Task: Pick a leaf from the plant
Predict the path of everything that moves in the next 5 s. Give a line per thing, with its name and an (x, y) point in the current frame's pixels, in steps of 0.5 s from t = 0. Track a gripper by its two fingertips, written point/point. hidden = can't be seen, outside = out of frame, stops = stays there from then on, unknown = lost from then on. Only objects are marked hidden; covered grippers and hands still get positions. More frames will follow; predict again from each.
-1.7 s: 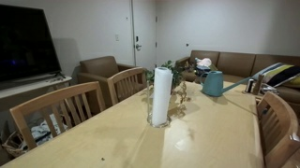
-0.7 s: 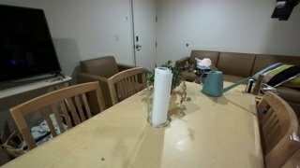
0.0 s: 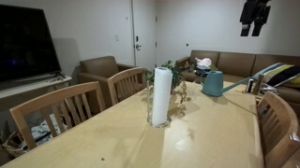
gripper: (254, 36)/(244, 36) (255, 38)/(246, 38) (266, 35)/(257, 35) (265, 35)/(256, 35) (248, 29)/(237, 28) (231, 33)/(220, 32) (222, 41)/(211, 41) (219, 45)/(208, 45) stops

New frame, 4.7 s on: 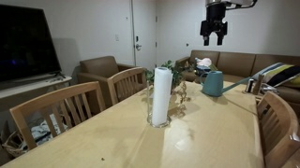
gripper: (218, 45)/(207, 46) (217, 49)/(206, 50) (215, 55)/(203, 56) (213, 57)/(201, 58) (209, 59)/(197, 61) (203, 61)/(192, 62) (196, 59)/(185, 61) (196, 60)/(185, 61) (196, 62)/(185, 63) (195, 64)/(184, 66) (194, 67)/(183, 69)

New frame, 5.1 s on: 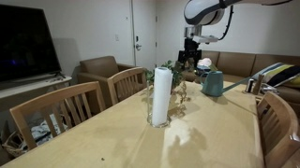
green leaf sprig: (188, 68) (188, 68) (188, 68) (188, 69) (187, 69) (184, 72) (183, 77) (186, 79) (191, 79) (195, 78) (199, 77)
gripper: (194, 68)/(183, 69) (193, 69)/(184, 71) (190, 71)/(186, 72) (188, 71)/(188, 71) (187, 70)/(187, 70) (184, 74)/(184, 74) (183, 78)/(183, 78) (186, 82)/(186, 82) (191, 80)/(191, 80) (196, 80)/(196, 80) (199, 79)/(199, 79)

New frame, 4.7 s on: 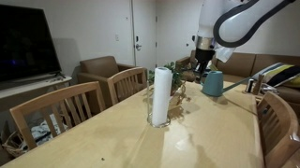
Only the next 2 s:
gripper: (198, 80)/(198, 80) (200, 78)/(200, 79) (204, 74)/(204, 75) (206, 74)/(203, 75) (209, 73)/(199, 76)

